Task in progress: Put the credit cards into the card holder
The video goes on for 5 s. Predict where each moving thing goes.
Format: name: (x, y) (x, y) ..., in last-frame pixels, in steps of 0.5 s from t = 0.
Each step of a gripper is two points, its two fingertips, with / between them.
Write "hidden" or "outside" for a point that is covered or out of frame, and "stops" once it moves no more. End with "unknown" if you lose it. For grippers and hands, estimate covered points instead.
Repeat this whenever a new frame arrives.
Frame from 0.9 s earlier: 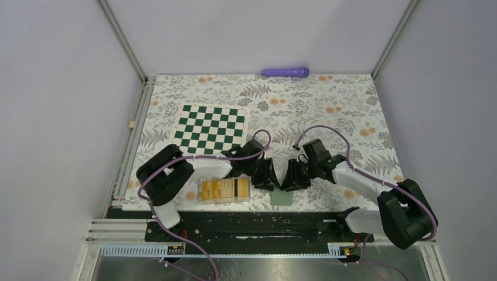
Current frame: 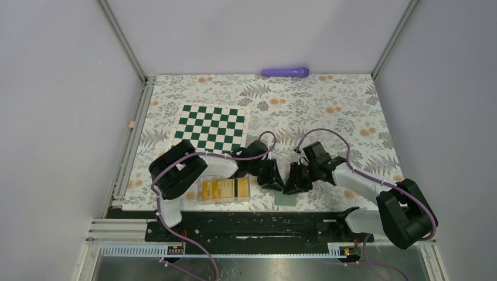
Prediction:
robot's right gripper: (284, 192)/(287, 192) (284, 182)/(288, 182) (297, 188)/(297, 188) (295, 192)/(295, 192) (294, 191)/(294, 191) (294, 191)/(294, 191) (293, 189)/(293, 189) (292, 190)/(292, 190) (290, 187)/(290, 187) stops

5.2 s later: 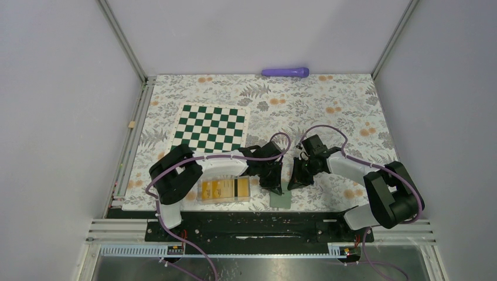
robot's left gripper: (281, 193)/(281, 193) (282, 193)/(282, 193) (286, 192)/(286, 192) (283, 194)/(284, 194) (283, 194)/(283, 194) (282, 193)/(282, 193) (282, 194)/(282, 194) (282, 194)/(282, 194) (274, 188)/(285, 188) (219, 139)/(230, 133) (164, 143)/(186, 137)
robot's right gripper: (289, 188)/(289, 188) (288, 188)/(288, 188) (288, 188)/(288, 188) (288, 188)/(288, 188) (288, 188)/(288, 188) (287, 186)/(287, 186) (284, 193)/(284, 193) (285, 194)/(285, 194) (286, 188)/(290, 187) (299, 157)/(318, 161) (324, 151)/(344, 155)

